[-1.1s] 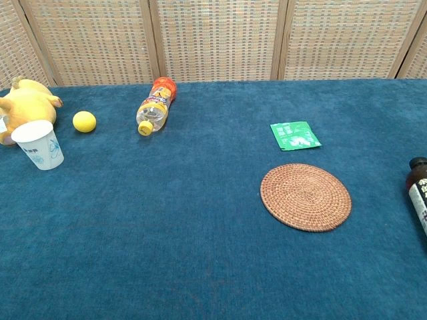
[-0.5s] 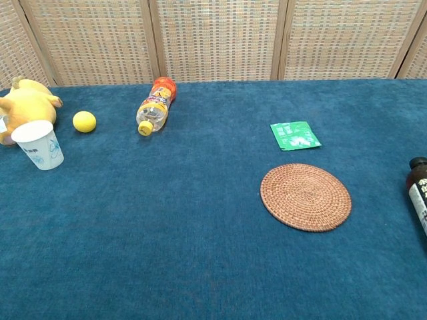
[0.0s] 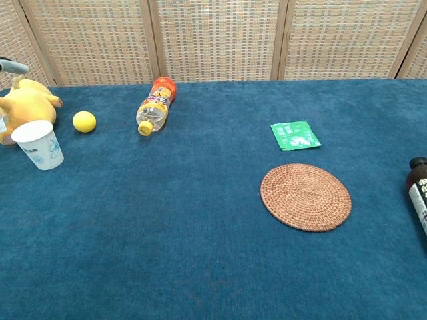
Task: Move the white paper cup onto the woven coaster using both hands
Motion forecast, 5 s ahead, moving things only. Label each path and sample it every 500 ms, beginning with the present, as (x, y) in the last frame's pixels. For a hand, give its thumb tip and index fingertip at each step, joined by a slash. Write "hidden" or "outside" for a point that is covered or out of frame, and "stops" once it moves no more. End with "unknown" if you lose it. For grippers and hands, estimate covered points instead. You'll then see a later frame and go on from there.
white paper cup: (39, 144) (39, 144) (39, 140) (71, 136) (153, 141) (195, 178) (197, 180) stops
left robot hand: (0, 127)/(28, 70) (22, 156)/(63, 105) (34, 158)/(65, 122) (70, 151)/(91, 124) (149, 156)/(175, 128) (184, 195)/(220, 165) (141, 156)/(195, 95) outside outside outside outside
right robot hand: outside outside outside outside outside outside outside outside outside (278, 177)/(208, 113) (225, 195)/(167, 142)

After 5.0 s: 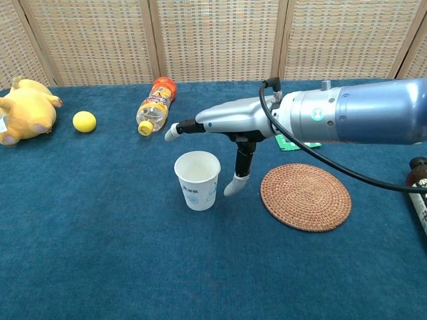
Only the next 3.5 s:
white paper cup: (197, 180) (206, 186) (240, 153) (307, 161) (321, 170) (309, 169) stops
right robot hand: (225, 194)/(166, 139) (214, 207)/(183, 179) (237, 165)/(218, 142) (301, 171)/(285, 151) (321, 182)/(297, 158) (323, 180)/(283, 135) (364, 152)/(329, 84) (426, 113)/(422, 37)

